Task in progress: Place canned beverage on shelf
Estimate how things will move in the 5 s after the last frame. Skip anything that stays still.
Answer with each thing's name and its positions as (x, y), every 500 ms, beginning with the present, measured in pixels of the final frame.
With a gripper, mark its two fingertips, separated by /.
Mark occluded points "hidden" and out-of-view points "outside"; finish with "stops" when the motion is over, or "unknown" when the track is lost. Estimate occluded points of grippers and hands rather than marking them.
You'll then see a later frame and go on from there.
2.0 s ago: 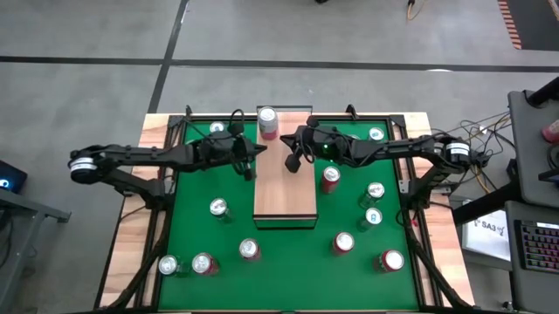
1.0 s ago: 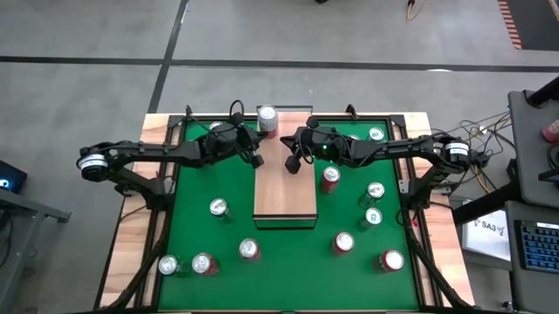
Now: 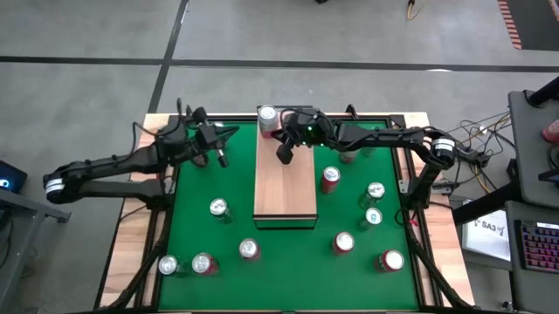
robot's left gripper: (239, 127)/(239, 127) (235, 129)/(235, 129) (235, 132)/(235, 132) (242, 134)/(242, 134) (257, 131)/(257, 131) (262, 125)/(262, 125) (257, 121)/(257, 121) (257, 121)/(257, 121) (255, 119)/(255, 119) stops
robot's right gripper: (271, 135)/(271, 134) (270, 128)/(271, 128) (272, 123)/(273, 122) (284, 114)/(284, 114) (281, 105)/(281, 105) (278, 108)/(278, 108) (276, 113)/(276, 113) (274, 120)/(275, 119) (275, 122)/(275, 122) (281, 112)/(281, 112) (276, 106)/(277, 106)

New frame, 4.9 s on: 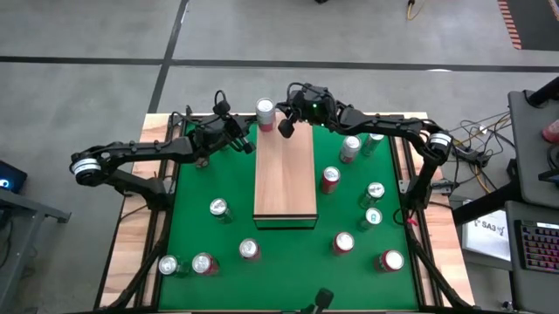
robot's left gripper: (256, 116)/(256, 116) (256, 116)/(256, 116) (255, 115)/(255, 115) (257, 116)/(257, 116) (252, 115)/(252, 115) (243, 122)/(243, 122) (234, 124)/(234, 124) (240, 127)/(240, 127) stops
robot's right gripper: (277, 105)/(277, 105) (276, 112)/(276, 112) (274, 116)/(274, 116) (276, 116)/(277, 115) (277, 121)/(277, 121) (267, 131)/(267, 131) (268, 124)/(268, 124) (266, 121)/(266, 120) (266, 119)/(267, 119) (269, 120)/(269, 120) (277, 117)/(278, 117)

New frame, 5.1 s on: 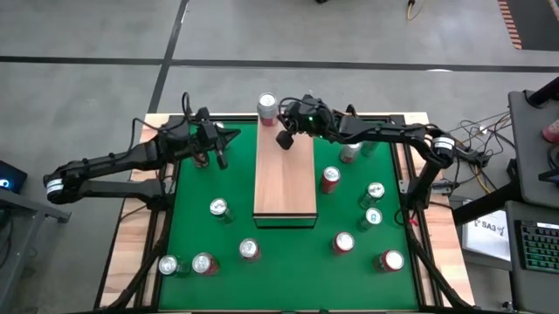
robot's left gripper: (240, 131)/(240, 131) (244, 151)/(244, 151) (245, 172)/(245, 172) stops
robot's right gripper: (277, 117)/(277, 117) (284, 137)/(284, 137) (298, 164)/(298, 164) (321, 183)/(321, 183) (367, 187)/(367, 187) (367, 187)/(367, 187) (360, 190)/(375, 183) (358, 191)/(378, 182) (365, 192)/(386, 184) (365, 196)/(385, 190) (362, 197)/(382, 191)

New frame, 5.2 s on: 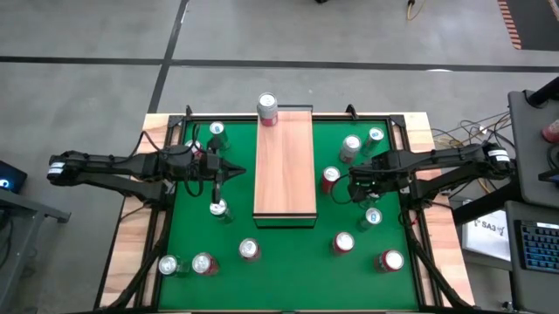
green can: (371, 195) (370, 195) (368, 186) (361, 162) (346, 141) (324, 143) (310, 157) (307, 160) (304, 162) (303, 163) (300, 164)
robot's left gripper: (246, 170)/(246, 170) (246, 170)/(246, 170) (247, 169)/(247, 169) (247, 169)/(247, 169) (247, 169)/(247, 169) (247, 169)/(247, 169) (242, 160)/(242, 160) stops
robot's right gripper: (362, 198)/(382, 192) (363, 197)/(379, 192) (361, 193)/(377, 188) (353, 176)/(369, 169) (347, 146)/(362, 139) (322, 151)/(336, 140) (314, 166)/(327, 153) (305, 173)/(316, 159) (304, 173)/(316, 159) (302, 173)/(314, 159) (299, 174)/(312, 159)

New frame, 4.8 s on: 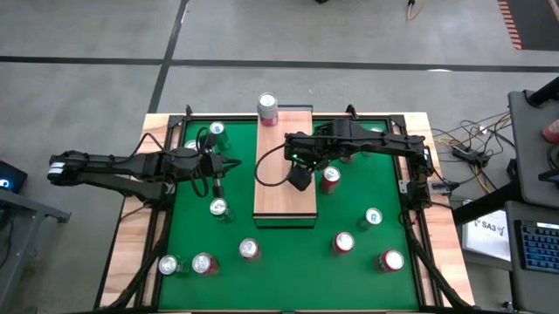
green can: (300, 164) (299, 164) (298, 164) (297, 164) (297, 164) (296, 163) (293, 160) (292, 160) (290, 159) (287, 157) (282, 156)
robot's right gripper: (300, 174)/(312, 159) (297, 173)/(310, 157) (294, 165)/(307, 148) (298, 167)/(305, 155) (309, 166)/(309, 166) (313, 163)/(313, 163) (307, 152)/(307, 152) (313, 149)/(313, 149) (301, 162)/(301, 162) (304, 153)/(304, 153) (296, 154)/(296, 154)

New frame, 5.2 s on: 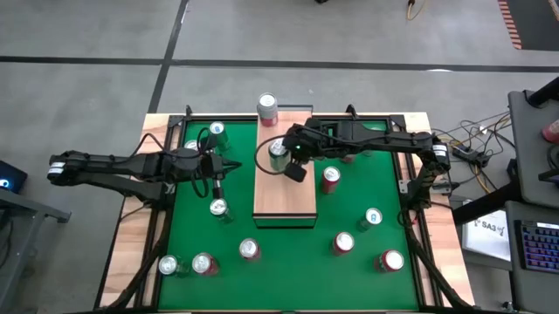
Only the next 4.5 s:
green can: (279, 155) (279, 154) (278, 154) (279, 154) (279, 154) (279, 154) (276, 152) (274, 148) stops
robot's left gripper: (241, 164)/(241, 164) (242, 164)/(242, 164) (237, 159)/(237, 159) (226, 159)/(226, 159) (223, 157)/(223, 157) (225, 160)/(225, 160) (231, 162)/(231, 162) stops
robot's right gripper: (291, 151)/(291, 151) (292, 141)/(292, 141) (288, 143)/(288, 143) (300, 145)/(300, 144) (295, 165)/(295, 165) (285, 166)/(285, 166) (283, 160)/(283, 160) (280, 156)/(280, 156) (289, 143)/(289, 143) (284, 150)/(284, 150)

